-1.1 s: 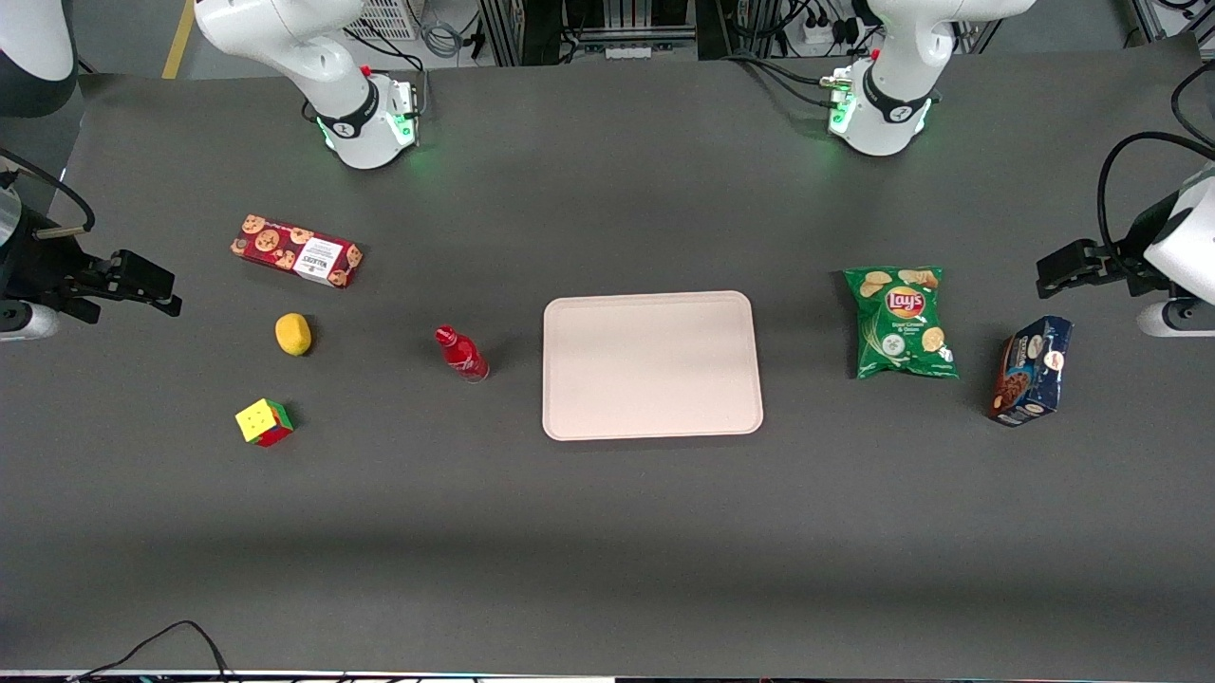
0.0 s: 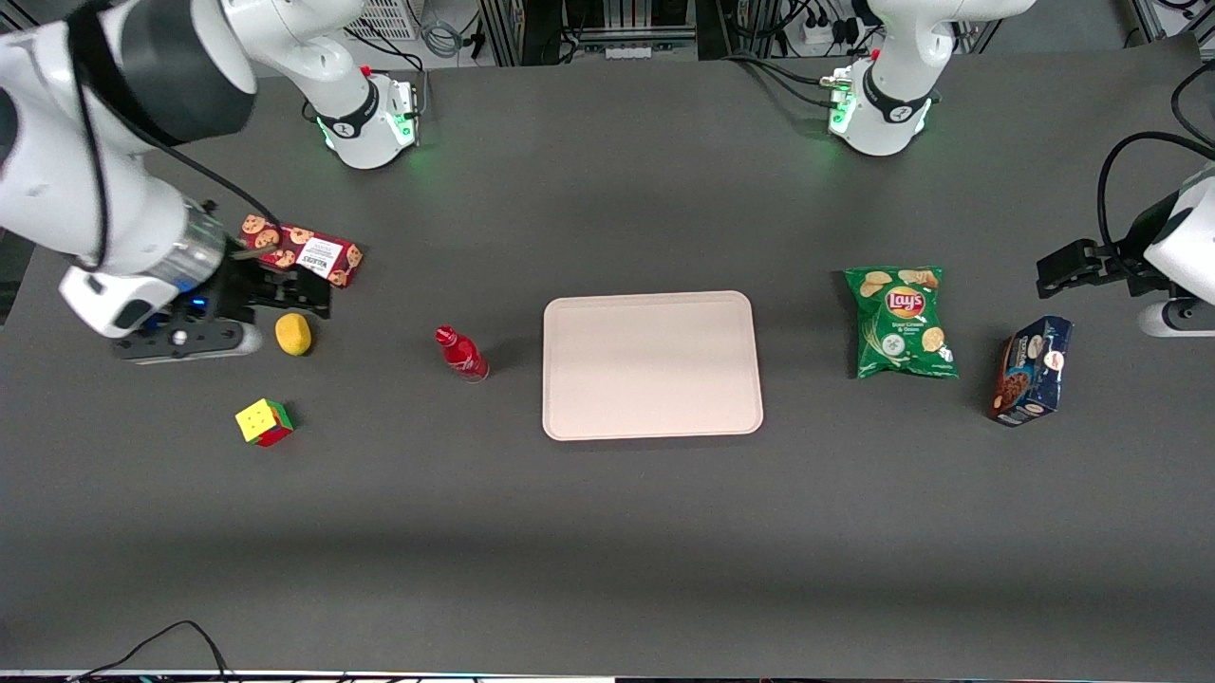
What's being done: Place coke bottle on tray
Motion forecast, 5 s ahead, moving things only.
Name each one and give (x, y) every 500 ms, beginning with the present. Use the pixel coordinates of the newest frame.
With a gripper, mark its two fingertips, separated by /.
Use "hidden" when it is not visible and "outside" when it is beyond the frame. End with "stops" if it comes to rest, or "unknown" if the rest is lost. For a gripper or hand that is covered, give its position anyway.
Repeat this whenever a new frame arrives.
red coke bottle: (461, 353) (461, 353) (461, 353) (461, 353) (461, 353) (460, 353) (459, 353) (469, 305) (546, 311) (572, 352) (577, 363)
gripper: (253, 319)/(323, 311) (355, 326)/(415, 322) (393, 320)/(448, 316) (413, 327)/(467, 324) (420, 336)/(472, 333) (439, 340)/(458, 339) (435, 336)/(454, 334) (429, 271)/(452, 270) (525, 280)/(548, 281) (561, 337)/(582, 338) (570, 350)/(589, 351)

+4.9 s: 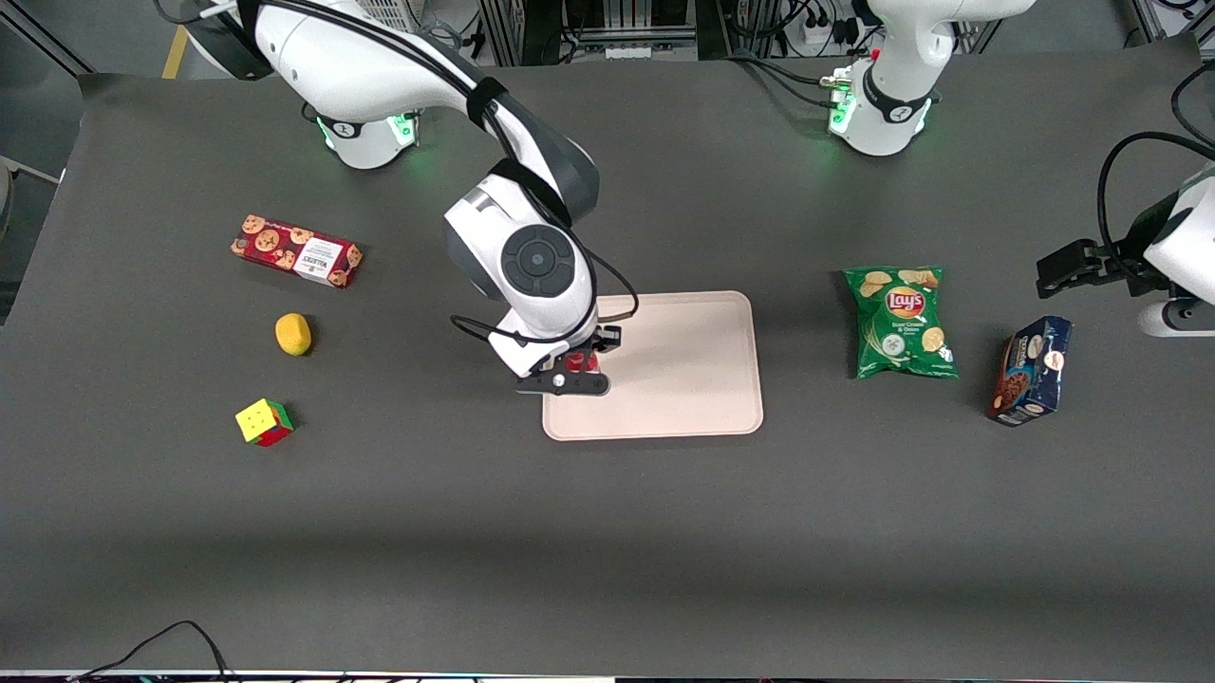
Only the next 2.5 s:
gripper: (570, 350)/(589, 350) (567, 352)/(586, 353) (557, 352)/(596, 354) (464, 357)/(528, 362) (283, 323)/(350, 325) (169, 299)/(234, 294)

